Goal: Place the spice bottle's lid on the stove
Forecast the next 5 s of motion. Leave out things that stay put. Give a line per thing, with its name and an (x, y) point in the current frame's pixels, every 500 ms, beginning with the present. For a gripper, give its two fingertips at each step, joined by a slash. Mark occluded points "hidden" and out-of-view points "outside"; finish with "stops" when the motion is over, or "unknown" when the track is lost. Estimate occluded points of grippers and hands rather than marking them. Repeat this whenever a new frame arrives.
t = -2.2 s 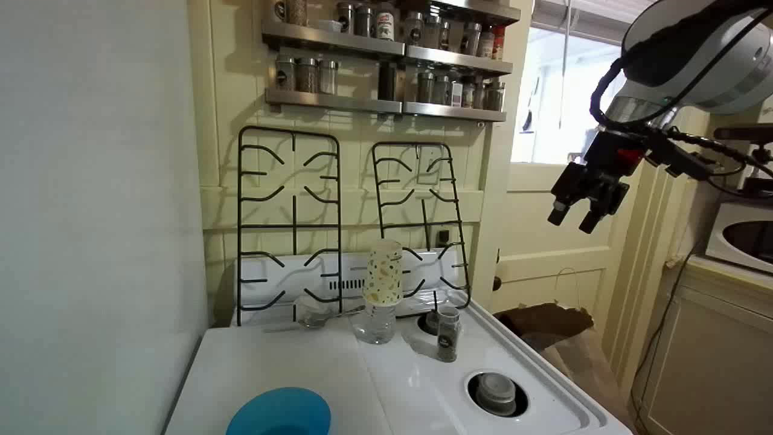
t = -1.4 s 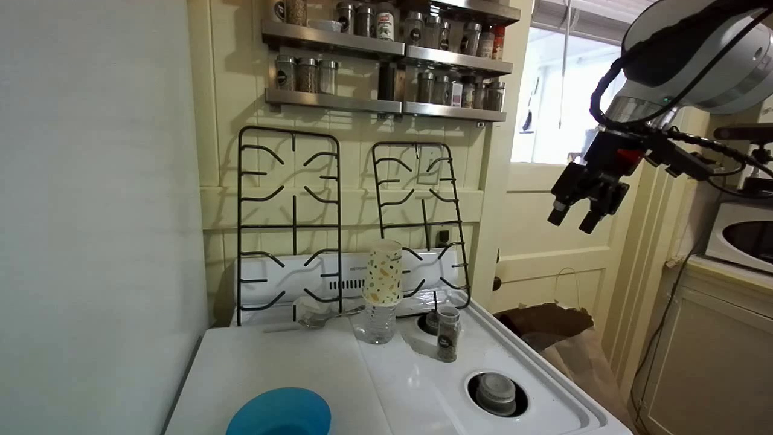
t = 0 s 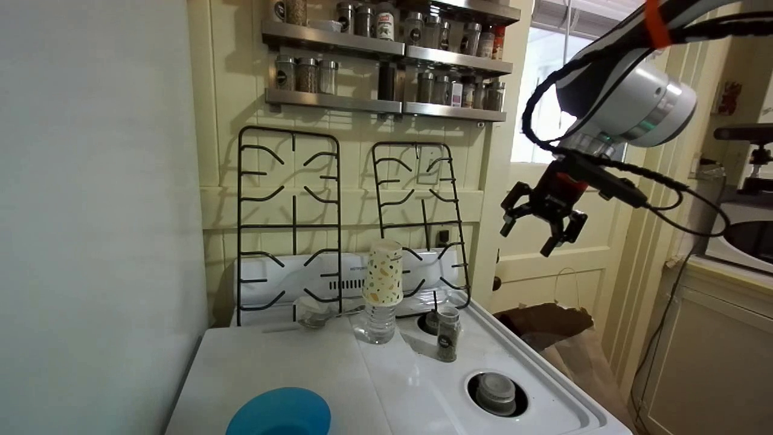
gripper: (542, 256)/(504, 238) (515, 289)/(475, 275) (500, 294)/(461, 276) (457, 308)/(424, 284) (456, 313)/(424, 291) (466, 317)/(431, 298) (460, 319)/(424, 300) (462, 323)/(424, 304) (454, 325)/(429, 313) (450, 325)/(430, 315) (462, 315)/(439, 309)

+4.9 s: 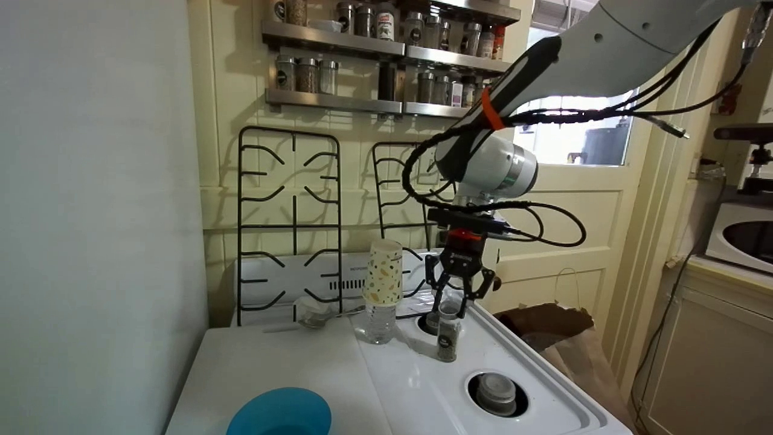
silver spice bottle lid: (449, 309) (446, 279) (460, 279) (475, 282) (471, 282) (450, 285) (449, 285) hidden hidden hidden hidden
gripper: (461, 318)/(438, 311) (455, 288)/(434, 281) (473, 287)/(450, 279) (486, 292)/(464, 285) (481, 289)/(459, 284) (459, 292)/(437, 288) (458, 290)/(436, 285) (467, 305)/(445, 301) (463, 306)/(441, 302) (474, 301)/(453, 299) (461, 307)/(440, 308)

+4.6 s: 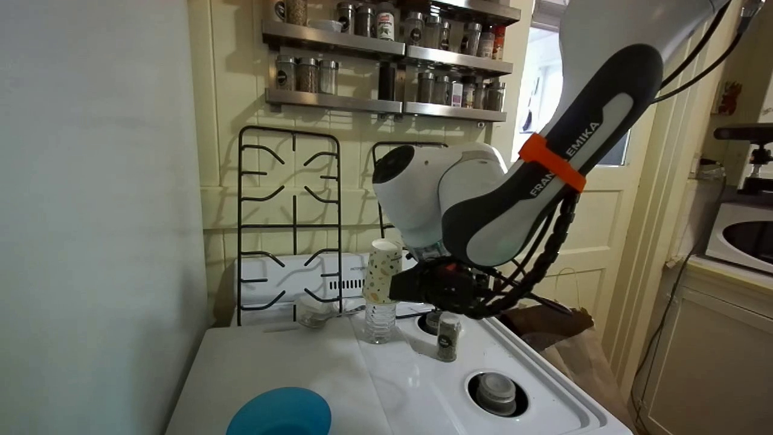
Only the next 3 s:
silver spice bottle lid: hidden hidden hidden hidden hidden (411, 343) (402, 358)
gripper: (475, 299)/(453, 298) (453, 306)/(432, 308) (437, 306)/(415, 310) (422, 307)/(399, 310) (418, 310)/(396, 316) (419, 326)/(397, 334) (412, 361)/(388, 371)

